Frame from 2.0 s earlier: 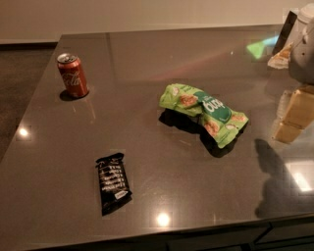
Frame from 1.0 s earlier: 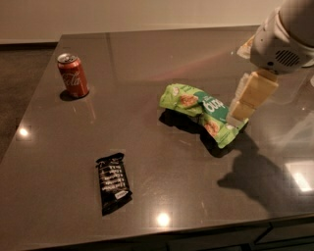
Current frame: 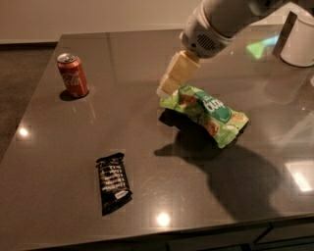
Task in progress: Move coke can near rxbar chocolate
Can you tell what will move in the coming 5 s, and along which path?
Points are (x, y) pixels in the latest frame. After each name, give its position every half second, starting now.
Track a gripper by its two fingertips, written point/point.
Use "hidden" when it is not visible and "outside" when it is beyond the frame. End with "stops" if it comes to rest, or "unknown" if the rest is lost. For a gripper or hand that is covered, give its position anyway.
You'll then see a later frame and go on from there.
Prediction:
robot gripper: (161, 94)/(181, 38) (132, 94)/(157, 40) (108, 94)/(134, 43) (93, 92)/(120, 44) (87, 90)/(114, 44) (79, 92)/(106, 46) (68, 95)/(95, 50) (59, 92)/(87, 49) (53, 89)/(80, 48) (49, 85)/(76, 46) (53, 77)/(65, 59)

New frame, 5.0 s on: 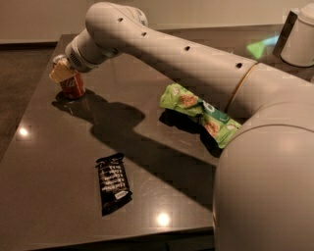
red coke can: (69, 77) (70, 76) (77, 75) (84, 78) (92, 84) (97, 94) (99, 105) (100, 113) (103, 119) (106, 123) (107, 124)
robot gripper: (53, 77)/(65, 59) (55, 77)/(67, 58) (61, 76)/(73, 57) (68, 79)/(81, 59) (77, 86)/(91, 65) (82, 98)/(98, 74) (85, 110)/(102, 84) (87, 118)/(102, 91) (91, 126)/(105, 97) (94, 131)/(107, 102) (97, 140)/(107, 95)

